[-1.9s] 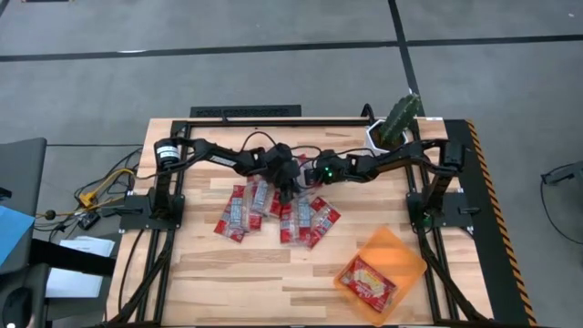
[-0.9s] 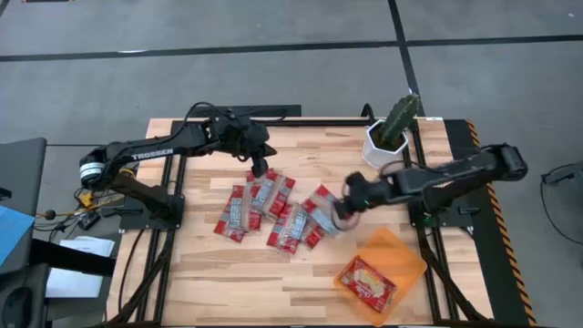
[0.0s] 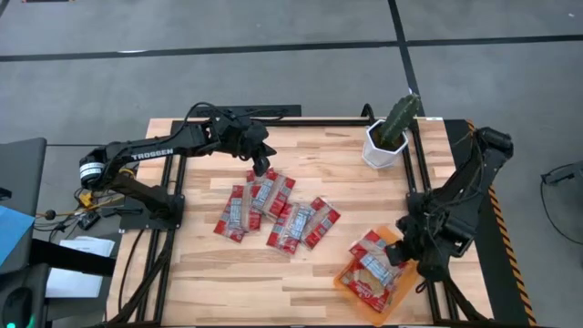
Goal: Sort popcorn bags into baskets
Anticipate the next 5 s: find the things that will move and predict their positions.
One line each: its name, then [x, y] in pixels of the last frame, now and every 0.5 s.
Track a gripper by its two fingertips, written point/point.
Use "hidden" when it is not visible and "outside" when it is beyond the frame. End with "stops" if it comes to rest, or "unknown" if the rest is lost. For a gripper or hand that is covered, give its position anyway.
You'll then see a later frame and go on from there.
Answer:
red popcorn bag: [377, 260] [388, 260] stops
robot's left gripper: [276, 152]/[276, 152] [276, 152]/[276, 152] [275, 151]/[275, 151] [275, 155]/[277, 158] [259, 175]/[262, 181] [260, 186]/[264, 190] [259, 186]/[263, 190] [261, 191]/[265, 195] [260, 191]/[264, 195] [260, 191]/[264, 195] [261, 196]/[263, 199]
robot's right gripper: [393, 254]/[393, 254] [405, 254]/[406, 254] [404, 250]/[405, 249] [397, 251]/[404, 248] [368, 225]/[375, 222] [317, 189]/[328, 185] [293, 189]/[304, 187] [290, 194]/[301, 194] [281, 191]/[291, 191] [283, 192]/[285, 191] [284, 189]/[285, 189]

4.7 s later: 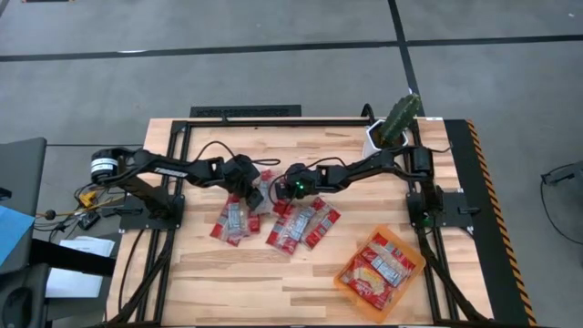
red popcorn bag: [271, 193] [287, 193] [335, 235] [371, 273] [372, 278] [371, 281] stops
robot's left gripper: [260, 195]/[264, 199] [259, 189]/[262, 193] [255, 177]/[257, 180] [255, 175]/[258, 178] [255, 174]/[258, 177] [254, 174]/[257, 177] [264, 194]/[267, 197] [269, 222]/[270, 223] [269, 229]/[269, 229] [276, 239]/[276, 239] [277, 229]/[277, 229]
robot's right gripper: [283, 194]/[284, 193] [295, 186]/[295, 186] [347, 220]/[348, 219] [384, 262]/[384, 261] [377, 275]/[378, 273] [374, 278]/[377, 266] [347, 224]/[353, 216] [313, 232]/[322, 225] [293, 243]/[302, 242] [289, 238]/[299, 238] [303, 231]/[312, 229]

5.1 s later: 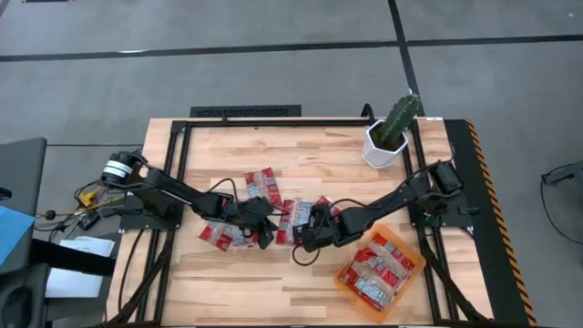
red popcorn bag: [295, 223] [296, 223] [297, 222] [298, 221] [316, 221] [356, 231] [390, 245] [389, 250] [388, 253] stops
robot's left gripper: [278, 228]/[279, 228] [279, 230]/[279, 230] [281, 232]/[281, 232] [278, 238]/[278, 239] [277, 239]/[277, 239] [273, 242]/[273, 242] [274, 240]/[274, 240] [274, 239]/[274, 239] stops
robot's right gripper: [303, 231]/[313, 230] [301, 229]/[311, 228] [296, 226]/[305, 226] [300, 227]/[300, 227] [306, 214]/[306, 214] [370, 238]/[371, 238] [406, 248]/[406, 248] [406, 253]/[407, 252] [409, 259]/[409, 258] [402, 260]/[402, 259] [397, 261]/[398, 260]

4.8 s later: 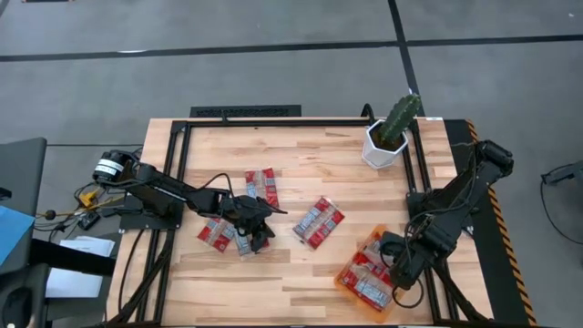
robot's left gripper: [275, 235]/[275, 236] [275, 235]/[275, 236] [275, 236]/[275, 236] [276, 235]/[276, 235] [276, 233]/[276, 233] [281, 223]/[283, 228] [290, 205]/[294, 211] [306, 216]/[310, 222] [305, 226]/[308, 230] [306, 225]/[306, 225] [300, 214]/[300, 214]
robot's right gripper: [398, 263]/[399, 262] [400, 254]/[401, 253] [393, 263]/[393, 262] [393, 268]/[395, 264] [397, 268]/[401, 259] [401, 265]/[407, 253] [388, 253]/[397, 243] [371, 245]/[381, 238] [360, 230]/[370, 225] [350, 212]/[360, 209] [336, 206]/[348, 198]

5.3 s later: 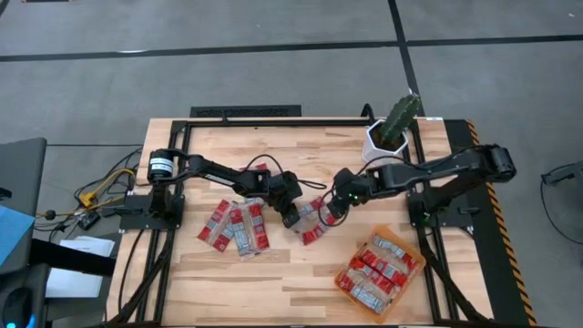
red popcorn bag: [313, 220] [313, 220] [313, 220] [313, 220] [320, 215] [329, 209] [341, 221] [356, 244] [376, 255] [394, 255] [399, 257]
robot's left gripper: [298, 213]/[298, 213] [297, 212]/[297, 212] [298, 210]/[298, 210] [298, 210]/[298, 210] [297, 209]/[297, 209] [292, 193]/[292, 193] [287, 192]/[287, 192] [285, 191]/[286, 193] stops
robot's right gripper: [330, 206]/[340, 198] [332, 205]/[340, 196] [325, 212]/[333, 204] [327, 211]/[329, 209] [328, 210]/[328, 210] [335, 202]/[335, 202] [345, 212]/[345, 212] [364, 244]/[364, 244] [387, 266]/[387, 266] [407, 268]/[407, 268] [415, 260]/[415, 260]

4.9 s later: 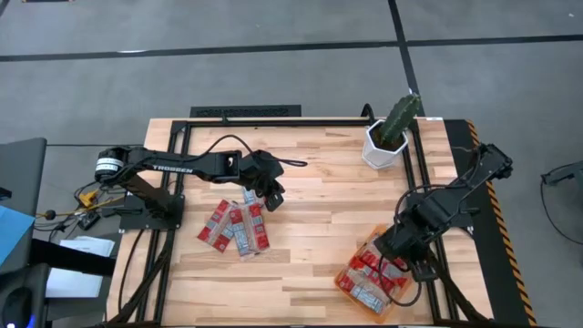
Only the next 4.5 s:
red popcorn bag: [399, 257] [400, 258] [399, 258] [395, 259] [390, 261] stops
robot's right gripper: [414, 262]/[414, 262] [416, 257]/[416, 257] [409, 249]/[409, 249] [403, 243]/[400, 238] [383, 250]/[380, 238] [378, 275]/[377, 270] [379, 272]/[379, 271] [375, 270]/[375, 270] [384, 277]/[384, 276] [386, 273]/[386, 273]

